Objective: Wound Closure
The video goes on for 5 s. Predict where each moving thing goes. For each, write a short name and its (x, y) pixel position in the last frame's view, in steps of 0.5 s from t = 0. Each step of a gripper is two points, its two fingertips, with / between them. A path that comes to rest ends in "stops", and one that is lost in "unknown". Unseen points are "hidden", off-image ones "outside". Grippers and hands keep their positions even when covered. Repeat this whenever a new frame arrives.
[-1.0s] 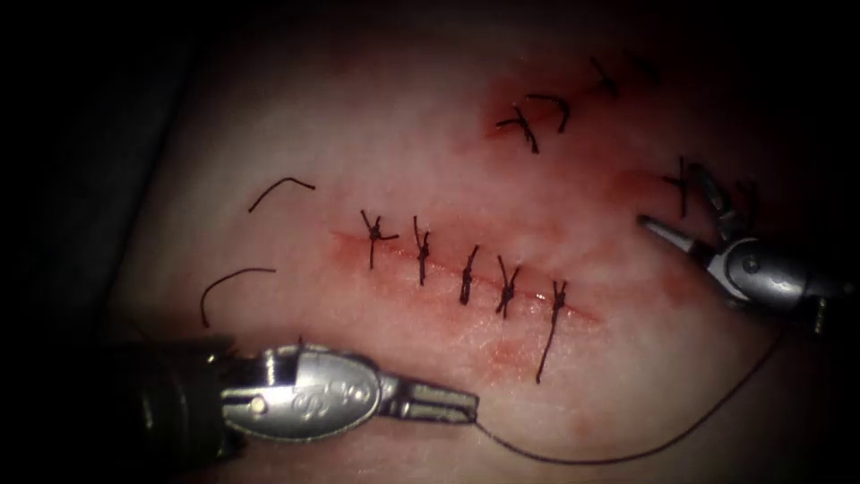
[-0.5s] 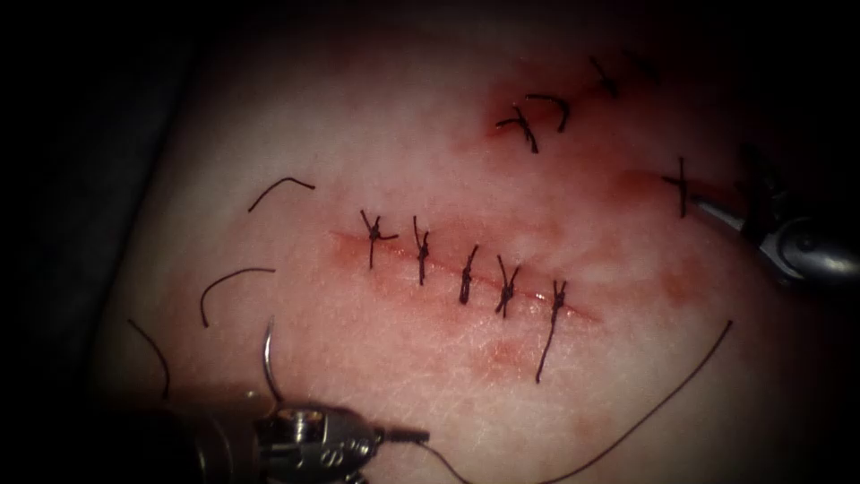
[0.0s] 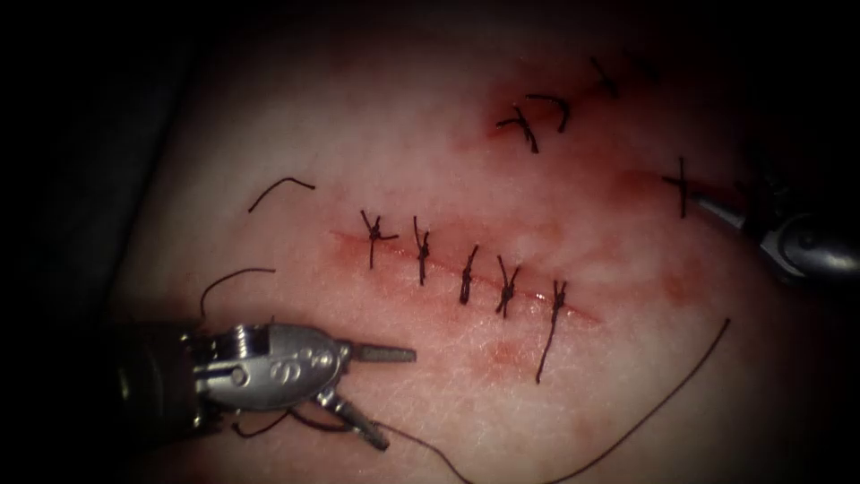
curved needle with black suture thread: (473, 437) (472, 437) (471, 437) (470, 437) (470, 437) (470, 437) (470, 437) (439, 430) (408, 423) (384, 419) (387, 430)
curved black thread scrap: (227, 286) (227, 286) (227, 286) (227, 286) (227, 286) (227, 286) (227, 286) (207, 281) (187, 275) (172, 271) (175, 274)
short black suture tail: (546, 352) (546, 352) (546, 352) (544, 348) (550, 351) (552, 362) (551, 366) (488, 353) (425, 341) (384, 316) (422, 270)
left gripper: (415, 355)/(386, 446) (468, 361)/(449, 419) (520, 366)/(513, 391) (545, 352)/(543, 365) (558, 359)/(555, 374) (559, 375)/(558, 389) (556, 383)/(555, 395) (494, 365)/(492, 390) (432, 347)/(428, 384) (391, 320)/(387, 380) (429, 282)/(426, 391)
right gripper: (695, 202)/(755, 159) (662, 253)/(720, 203) (629, 304)/(686, 248) (553, 344)/(594, 280) (501, 340)/(527, 277) (484, 323)/(512, 261) (481, 332)/(512, 272) (532, 342)/(565, 281) (583, 351)/(618, 291) (621, 360)/(657, 299) (609, 362)/(646, 302)

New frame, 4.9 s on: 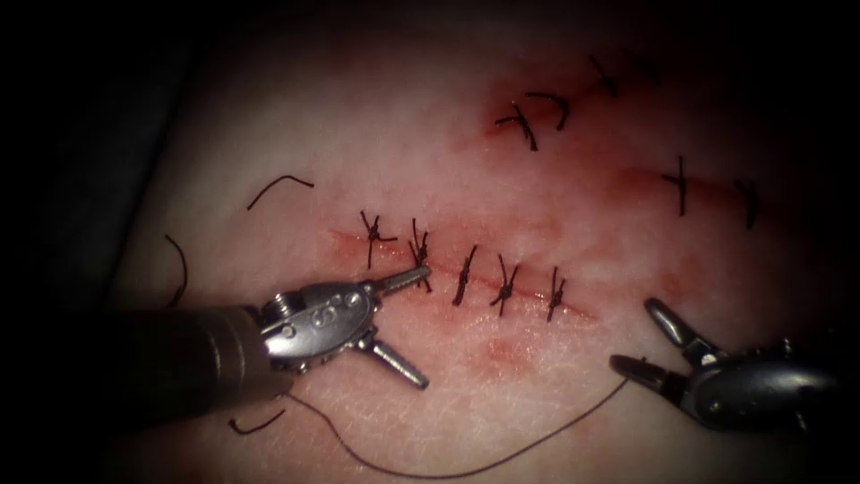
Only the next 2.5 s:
curved needle with black suture thread: (390, 430) (376, 430) (387, 423) (381, 425) (375, 426) (370, 428)
short black suture tail: (421, 258) (427, 319) (425, 309) (428, 307) (431, 306) (434, 304)
left gripper: (429, 272)/(426, 386) (433, 323)/(429, 413) (321, 333)/(316, 411) (322, 298)/(320, 383) (324, 262)/(324, 354) (325, 226)/(328, 325)
right gripper: (611, 362)/(648, 301) (601, 366)/(637, 307) (591, 364)/(630, 305) (607, 355)/(642, 285) (624, 346)/(653, 266) (640, 337)/(665, 246)

